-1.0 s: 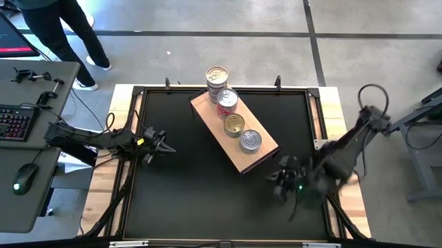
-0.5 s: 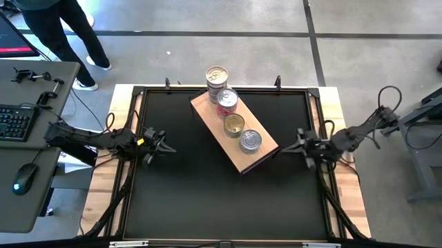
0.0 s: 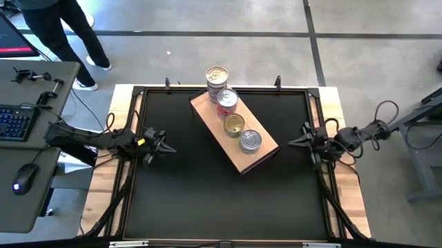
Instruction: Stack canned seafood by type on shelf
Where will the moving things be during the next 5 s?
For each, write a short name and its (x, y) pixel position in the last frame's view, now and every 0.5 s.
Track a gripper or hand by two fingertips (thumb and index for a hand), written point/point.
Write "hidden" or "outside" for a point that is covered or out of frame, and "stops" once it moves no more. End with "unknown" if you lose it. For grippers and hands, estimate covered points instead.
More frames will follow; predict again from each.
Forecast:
left gripper: (175, 152)/(176, 151) (176, 153)/(176, 151) (176, 153)/(177, 152) (176, 153)/(177, 152) (175, 153)/(176, 152) (175, 153)/(176, 152) (173, 148)/(173, 147) (174, 143)/(174, 142) stops
right gripper: (288, 143)/(288, 144) (283, 144)/(283, 145) (278, 145)/(278, 147) stops

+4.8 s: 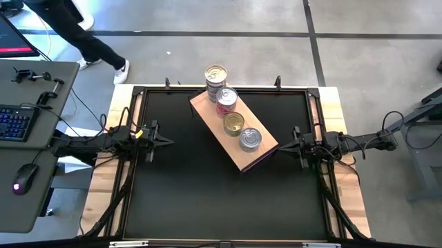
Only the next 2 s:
human hand: outside (1, 183)/(19, 166) (8, 185)/(19, 167) stops

